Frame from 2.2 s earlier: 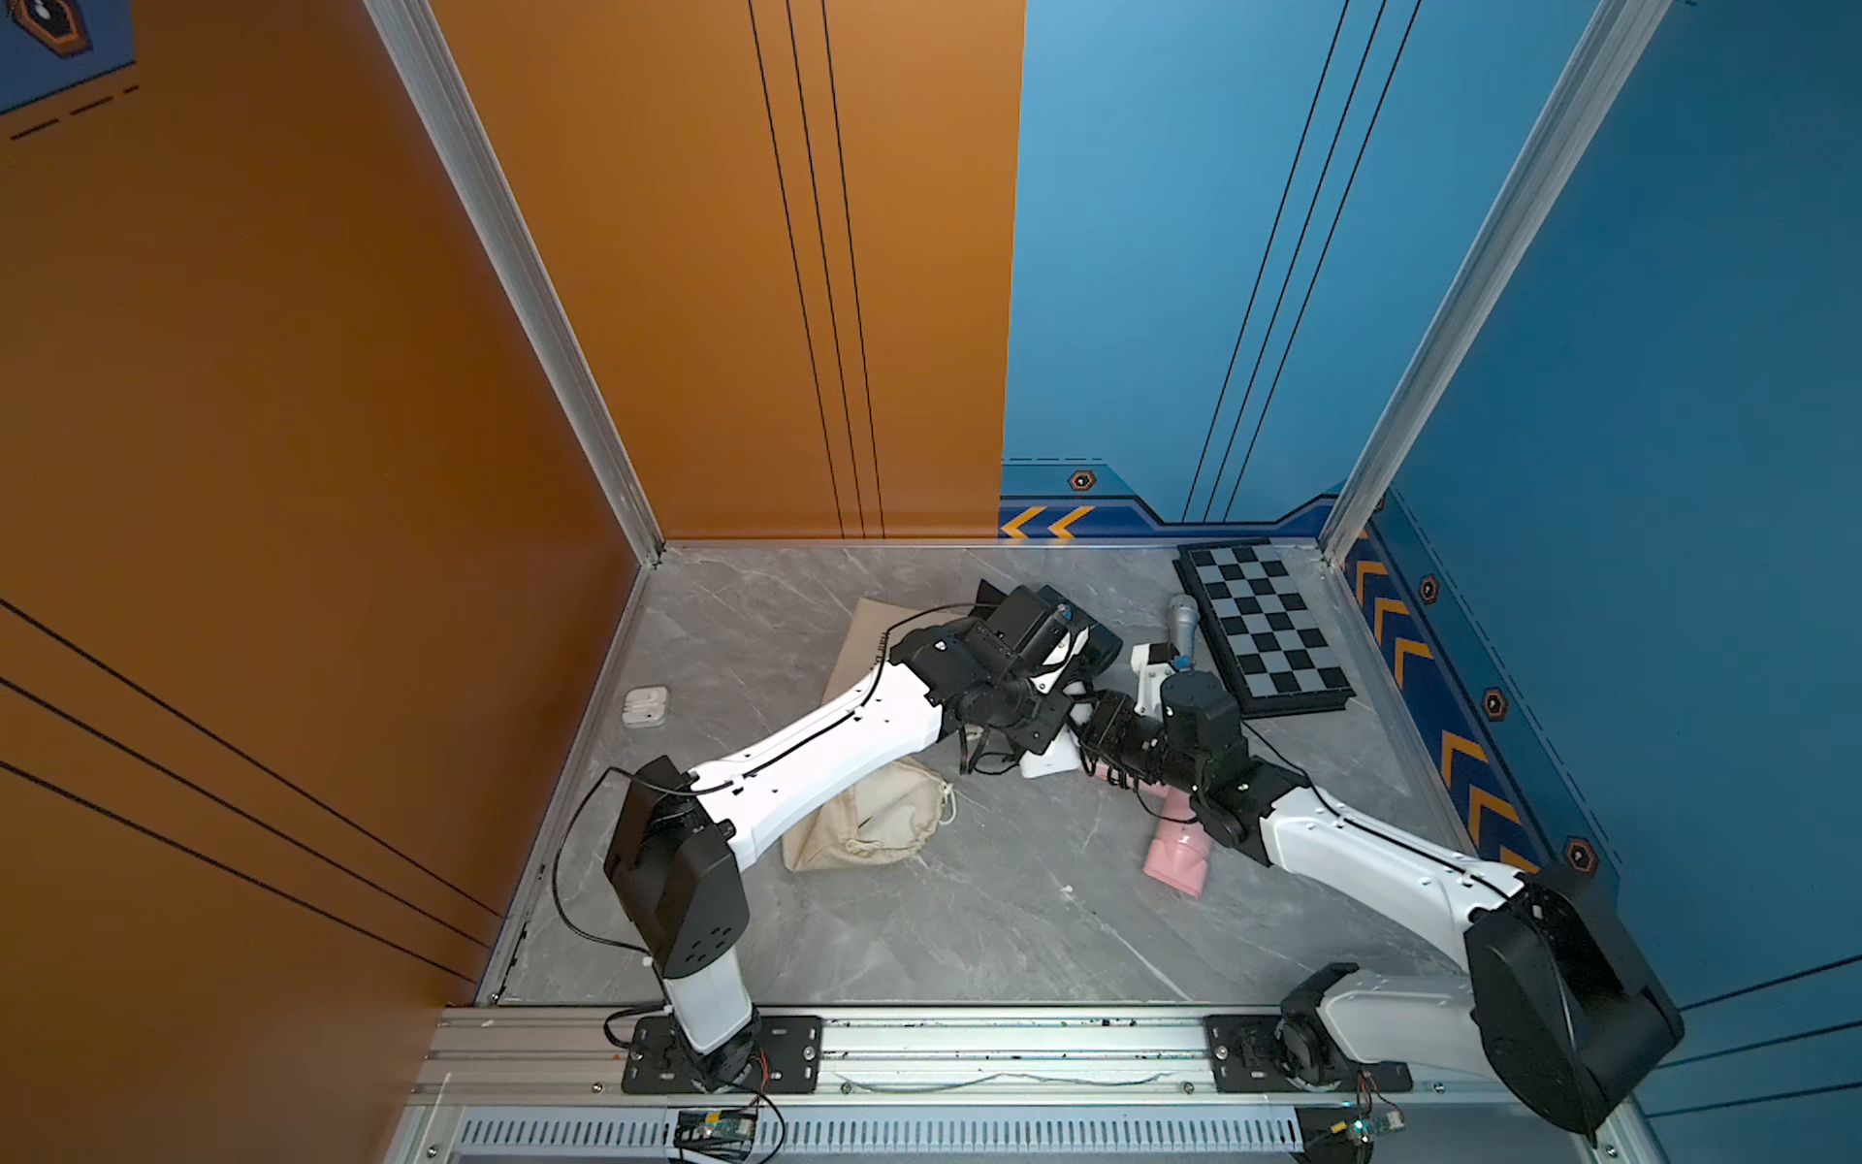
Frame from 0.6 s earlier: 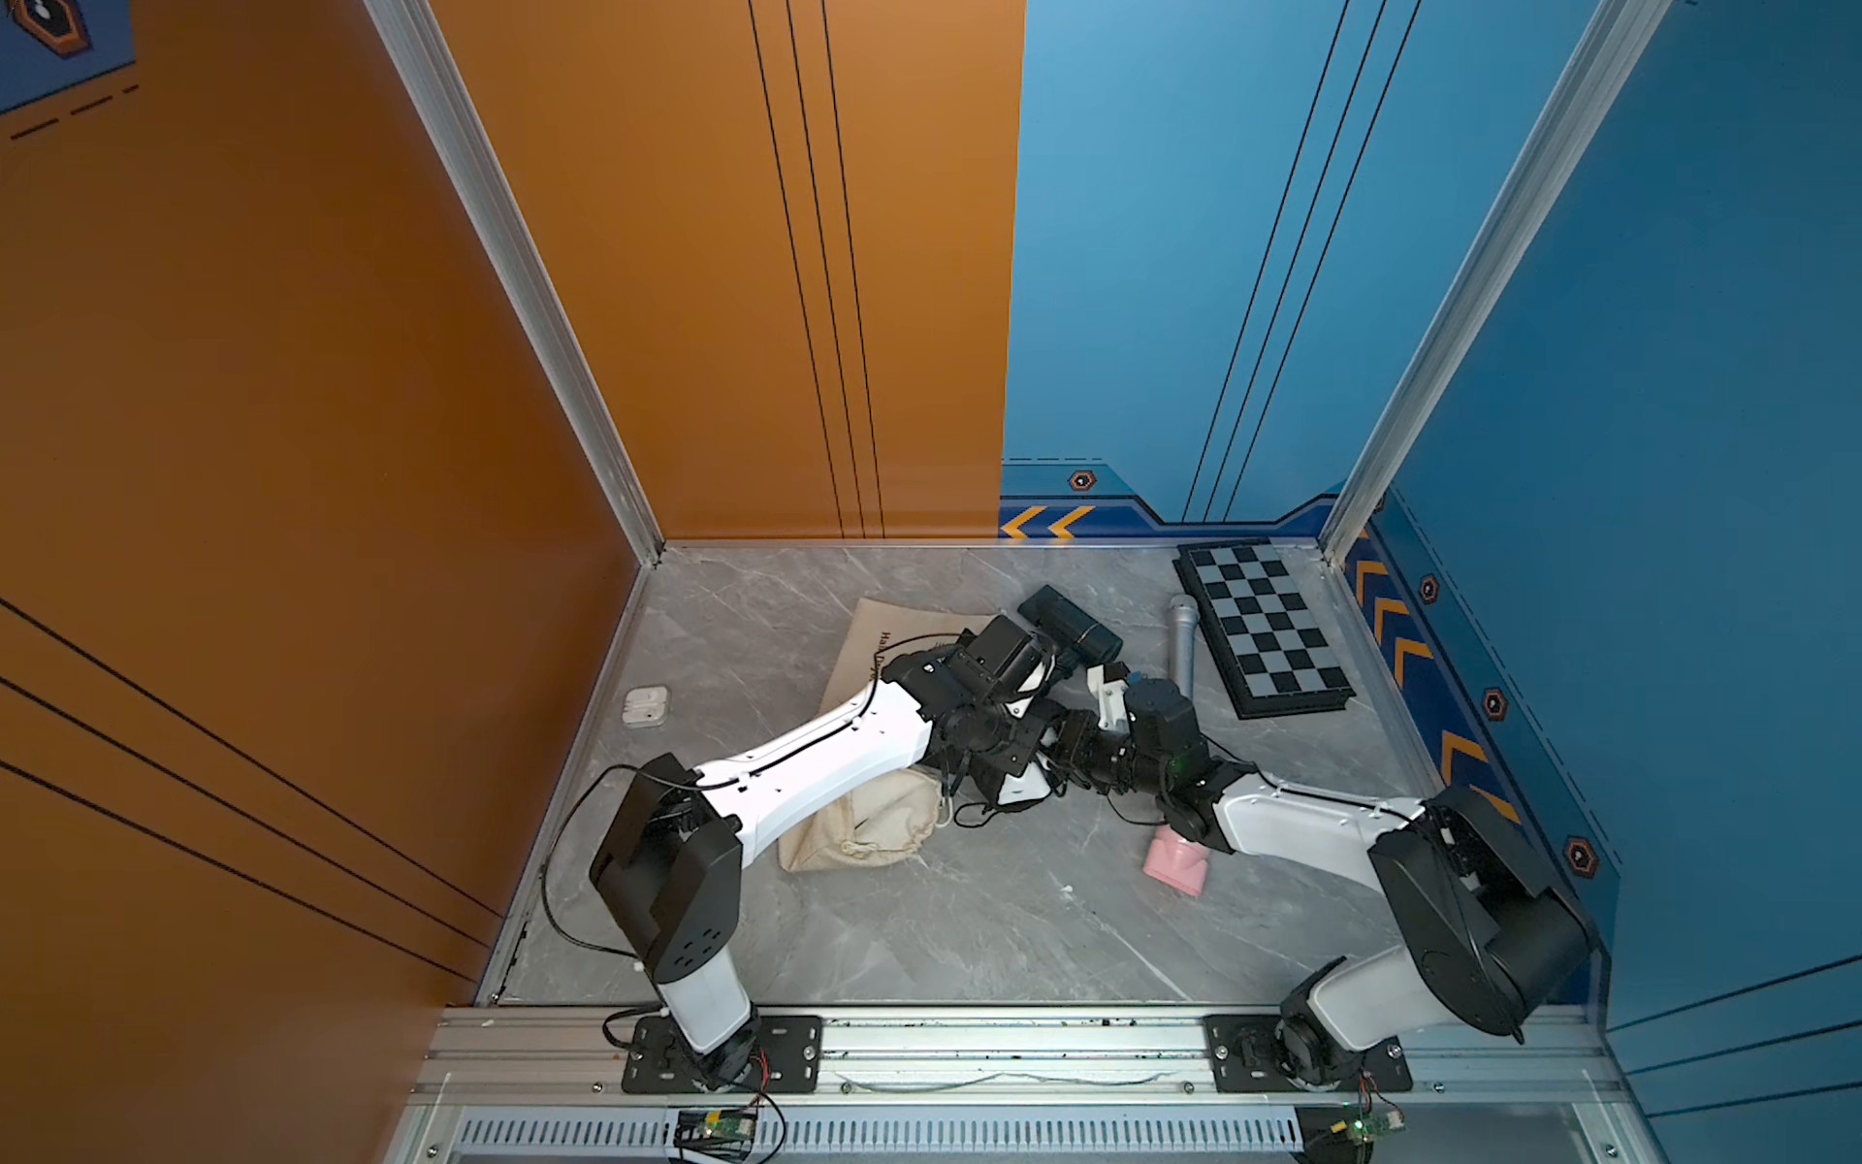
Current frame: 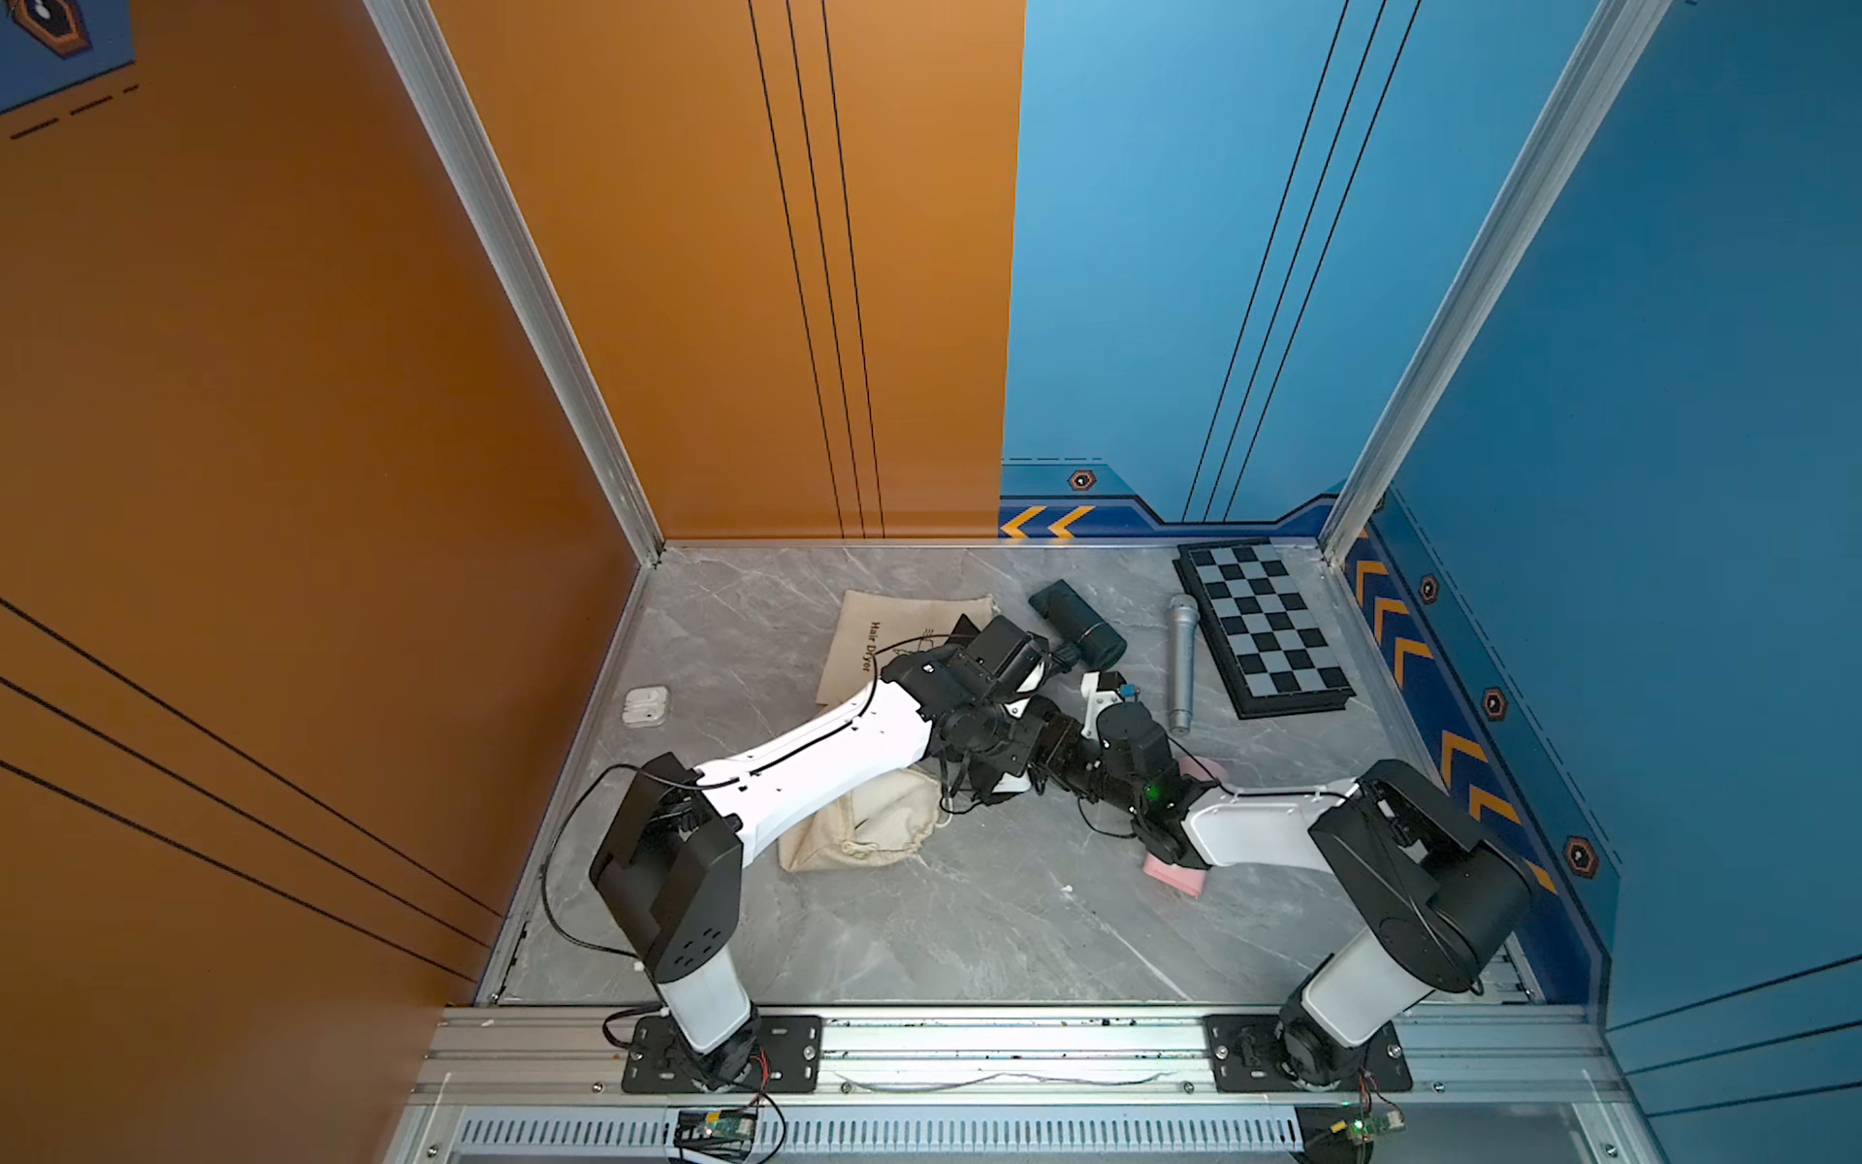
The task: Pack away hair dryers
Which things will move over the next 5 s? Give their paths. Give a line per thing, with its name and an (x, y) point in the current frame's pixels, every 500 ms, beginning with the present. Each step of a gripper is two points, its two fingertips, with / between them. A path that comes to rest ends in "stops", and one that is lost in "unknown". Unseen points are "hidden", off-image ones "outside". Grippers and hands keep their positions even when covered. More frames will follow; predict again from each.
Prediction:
robot's left gripper: (1020, 747)/(1021, 748) (1003, 709)/(1004, 710) (996, 705)/(998, 705) (998, 706)/(999, 706) (999, 706)/(1000, 706) (996, 700)/(997, 700) (921, 652)/(966, 656) (927, 721)/(968, 727) (987, 774)/(1028, 783) (996, 750)/(1037, 758) (1006, 760)/(1008, 760)
robot's right gripper: (1012, 723)/(1027, 738) (1012, 715)/(1042, 740) (1035, 731)/(1077, 754) (1037, 740)/(1082, 737) (1020, 728)/(1062, 722) (1026, 701)/(1027, 701) (1028, 662)/(1029, 662) stops

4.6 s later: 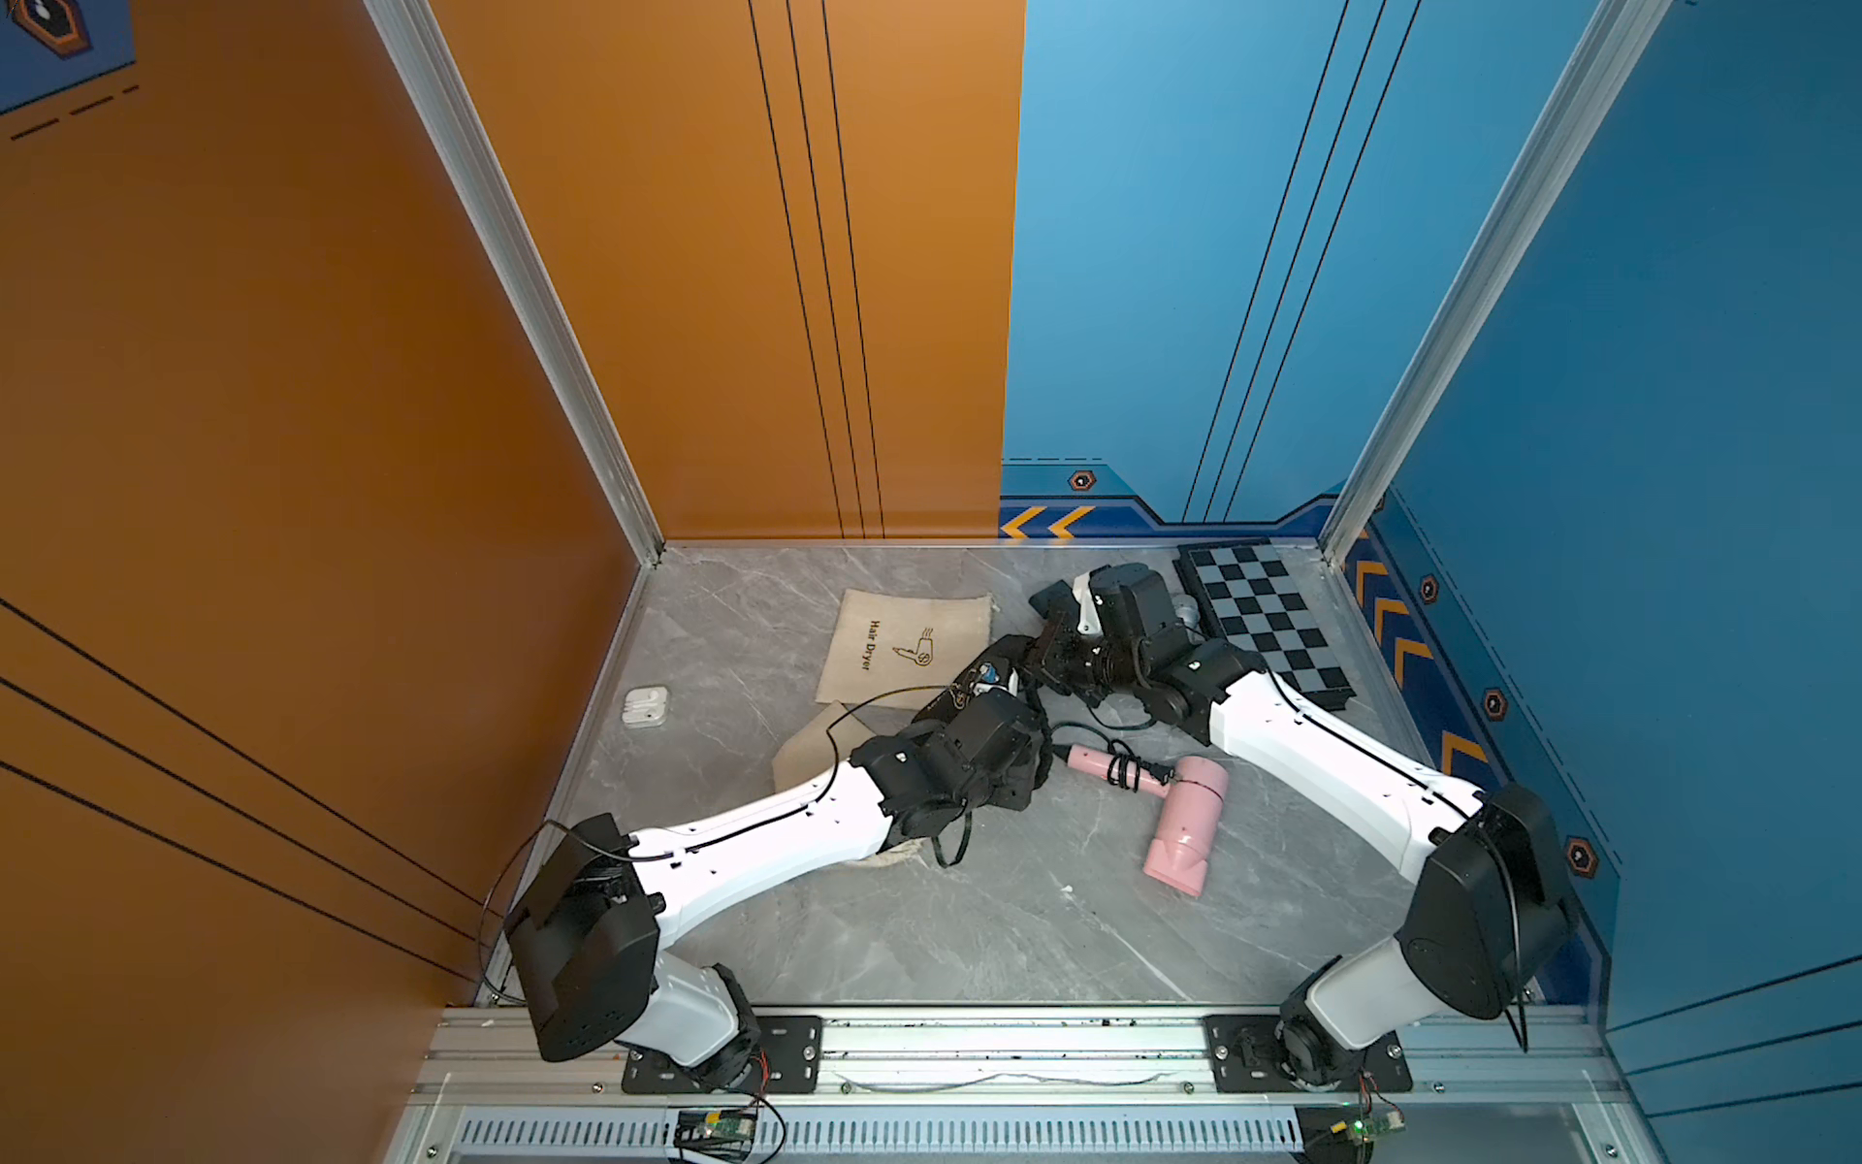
black drawstring bag: (983, 713) (970, 702) (957, 691) (956, 676) (911, 626) (911, 649) (922, 689) (918, 713) stops
white hair dryer: hidden hidden hidden (976, 659) (928, 611) (916, 652) (920, 708) hidden hidden hidden hidden
robot's left gripper: (993, 753)/(1032, 761) (1003, 758)/(1004, 758) (937, 671)/(938, 671) (896, 625)/(897, 625) (854, 588)/(855, 588) (851, 623)/(852, 623) (842, 699)/(872, 690) (793, 720)/(852, 694) (792, 802)/(843, 761) (809, 750)/(844, 724) (827, 740)/(832, 737)
robot's right gripper: (1017, 654)/(1018, 655) (1023, 652)/(1025, 653) (1037, 644)/(1038, 644) (1022, 627)/(1024, 627) (967, 578)/(969, 578) (952, 602)/(953, 602) (963, 712)/(981, 707) (993, 706)/(1039, 691) (1012, 777)/(1052, 762) (1005, 802)/(1039, 787) (1004, 802)/(1038, 788)

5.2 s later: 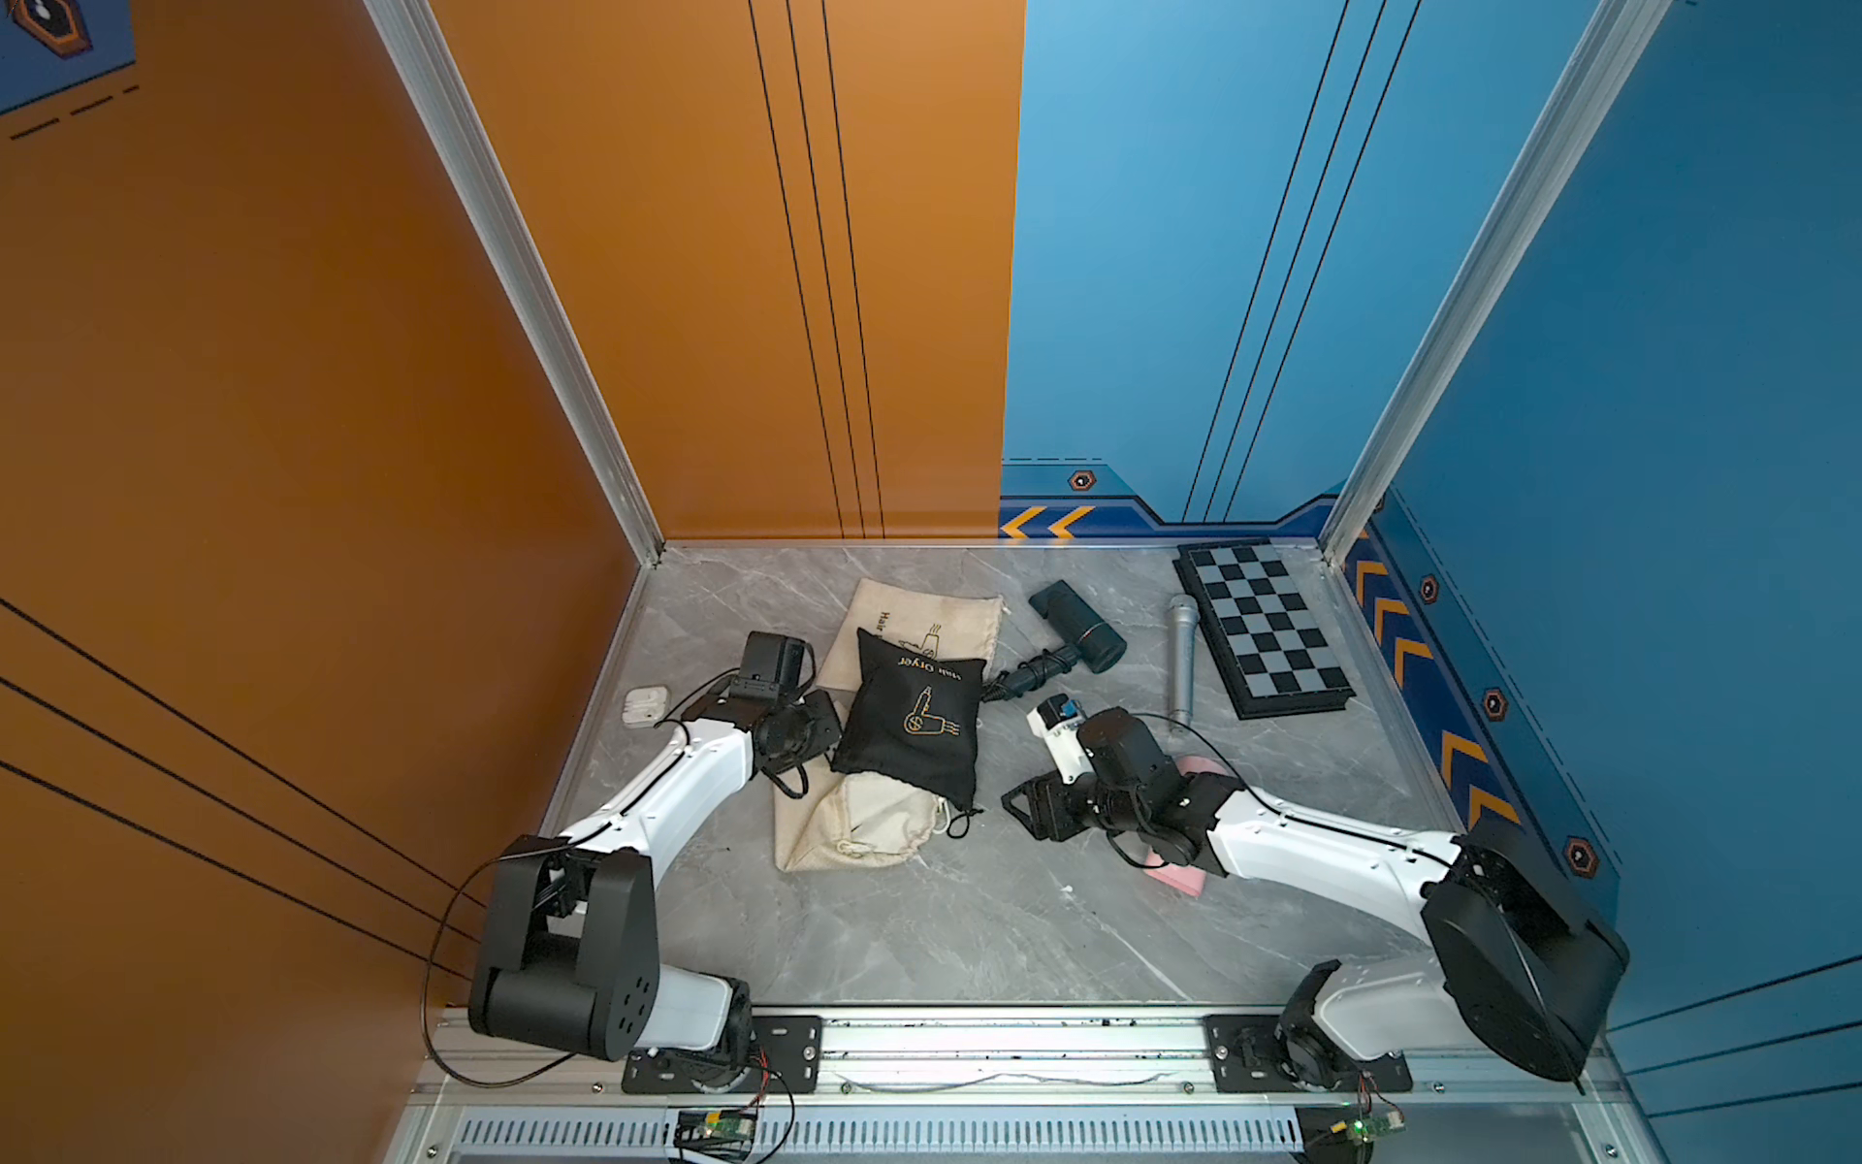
black drawstring bag: (911, 719) (911, 716) (911, 712) (913, 710) (923, 697) (945, 664) (1005, 684) (1041, 711) stops
robot's left gripper: (825, 735)/(825, 735) (814, 714)/(814, 714) (815, 711)/(816, 710) (816, 709)/(816, 709) (817, 695)/(817, 695) (784, 574)/(784, 574) (720, 535)/(721, 534) (893, 674)/(930, 656) (1007, 707)/(1043, 688) (1050, 688)/(1075, 678) (1052, 711)/(1078, 705)
robot's right gripper: (1005, 803)/(1038, 788) (989, 811)/(1022, 797) (956, 819)/(987, 805) (961, 817)/(971, 812) (999, 781)/(1001, 780) (1112, 619)/(1115, 619) (1187, 532)/(1190, 533) (1095, 559)/(1098, 559) (1094, 572)/(1097, 571) stops

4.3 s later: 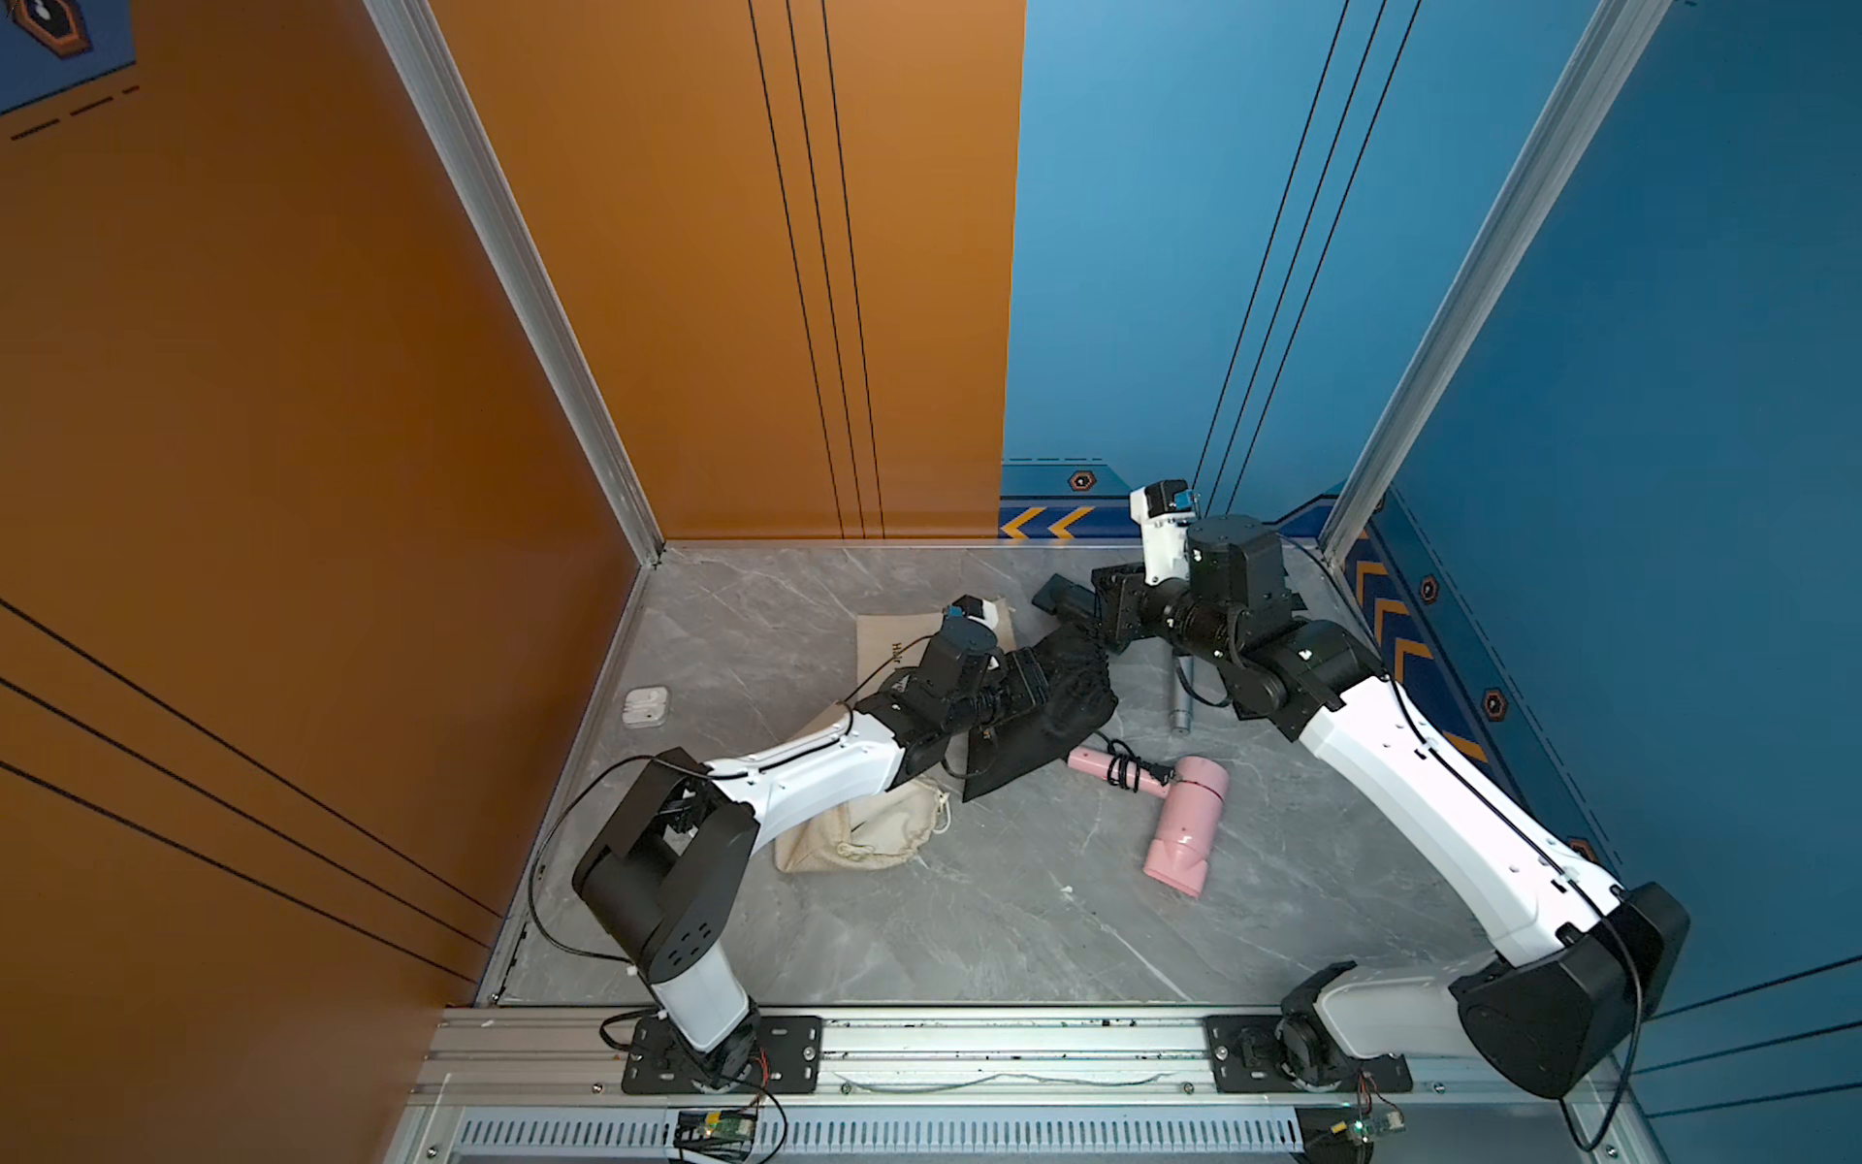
black drawstring bag: (1039, 713) (1041, 713) (1043, 713) (1044, 713) (1033, 708) (974, 668) (963, 666) (949, 663) (858, 640) (762, 617) (774, 646)
robot's left gripper: (1035, 684)/(1064, 670) (1052, 706)/(1077, 698) (1050, 717)/(1078, 711) (1086, 700)/(1096, 699) (1077, 678)/(1078, 678) (863, 567)/(863, 567) (762, 592)/(763, 591) (714, 584)/(714, 584) (654, 562)/(655, 562) (567, 507)/(567, 507) (562, 533)/(562, 532)
robot's right gripper: (1096, 576)/(1099, 576) (1102, 578)/(1106, 577) (1104, 577)/(1107, 577) (1102, 581)/(1105, 581) (1118, 579)/(1121, 579) (1173, 556)/(1176, 557) (1184, 560)/(1187, 560) (1162, 526)/(1165, 527) (983, 426)/(986, 426) (904, 400)/(906, 400) (841, 458)/(843, 458)

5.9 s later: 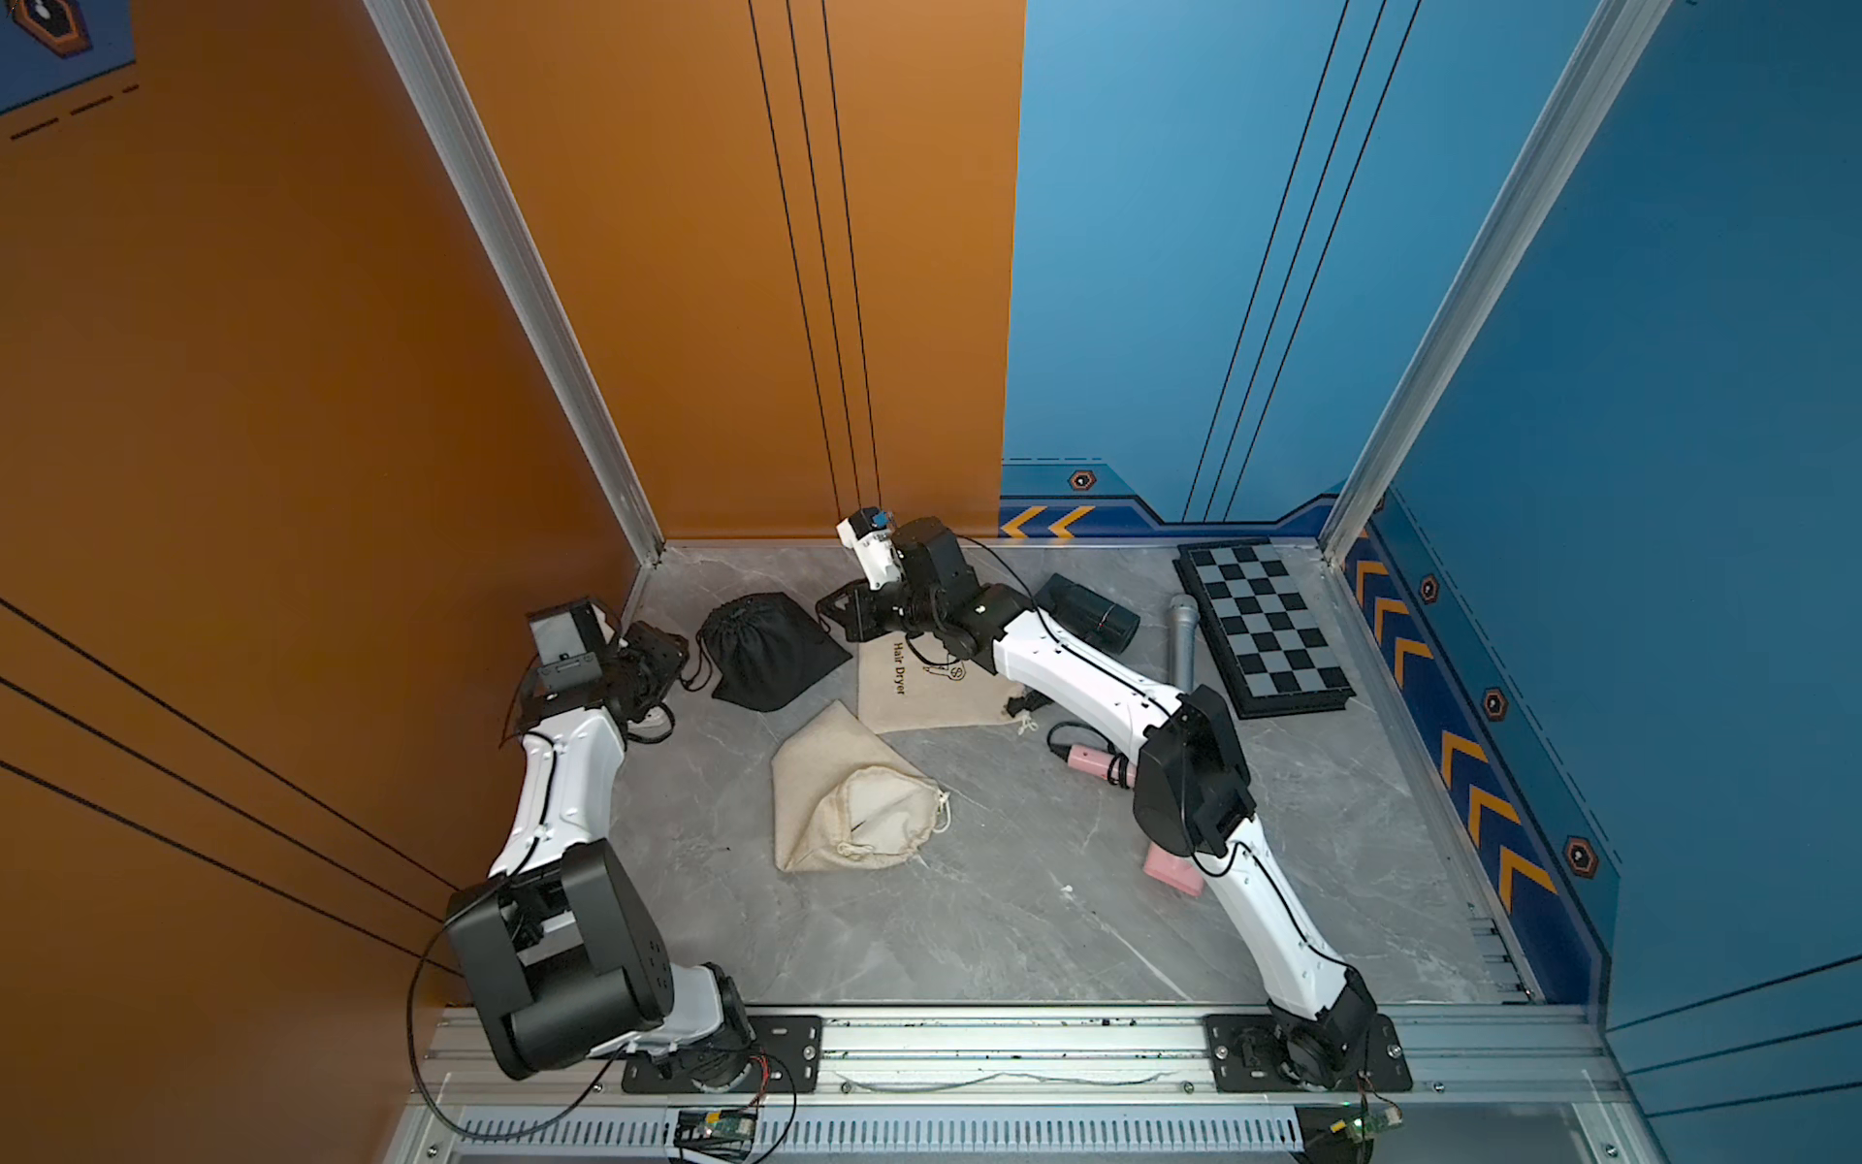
robot's left gripper: (672, 659)/(684, 641) (686, 657)/(713, 613) (667, 631)/(708, 580) (799, 662)/(872, 660) (923, 711)/(988, 739) (961, 711)/(1025, 732) (965, 712)/(1030, 731) (972, 712)/(1037, 730) (991, 704)/(1054, 721) (1003, 701)/(1067, 709) (1022, 716)/(1083, 699)
robot's right gripper: (822, 604)/(824, 603) (824, 636)/(850, 629) (844, 596)/(883, 584) (1011, 645)/(1056, 645) (1177, 718)/(1234, 740) (1197, 803)/(1261, 835) (1174, 819)/(1240, 843) (1167, 794)/(1229, 817) (1157, 800)/(1214, 824) (1161, 804)/(1204, 823) (1172, 774)/(1218, 789)

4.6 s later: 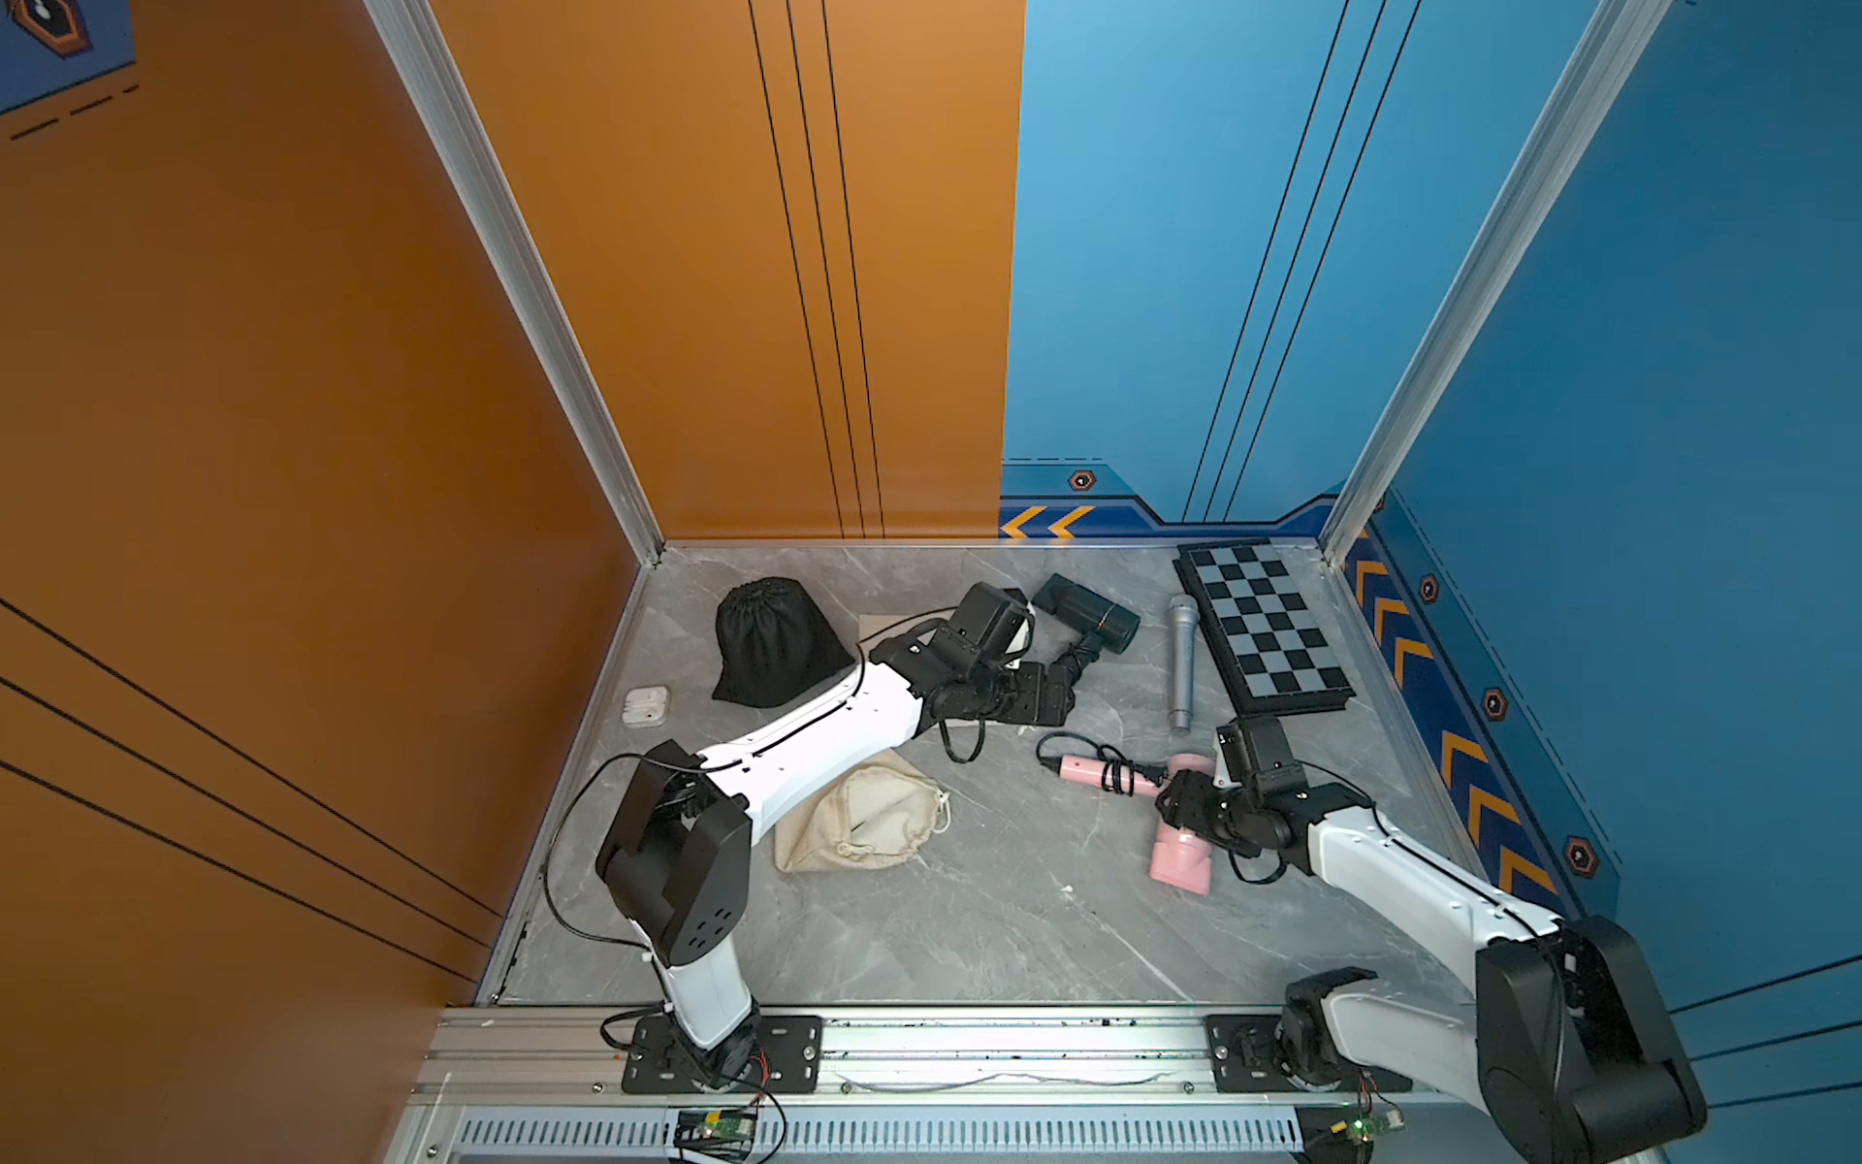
pink hair dryer: (1164, 806) (1175, 771) (1180, 759) (1176, 733) (1171, 704) (1164, 698) (1157, 697) (1151, 696) (1147, 693) stops
robot's left gripper: (1009, 700)/(1073, 703) (1028, 716)/(1087, 696) (1051, 715)/(1105, 686) (1046, 672)/(1113, 674) (983, 689)/(1015, 756) (1006, 639)/(1029, 712) (1038, 628)/(1056, 700) (1044, 644)/(1055, 707) (1044, 663)/(1048, 688) (1038, 664)/(1043, 691) (1025, 669)/(1030, 695)
robot's right gripper: (1161, 803)/(1204, 823) (1176, 769)/(1223, 782) (1181, 756)/(1232, 762) (1175, 731)/(1226, 734) (1168, 694)/(1219, 696) (1156, 697)/(1205, 697) (1147, 694)/(1195, 693) (1145, 691)/(1193, 689) (1142, 685)/(1190, 683) (1134, 683)/(1183, 681) (1147, 656)/(1196, 658)

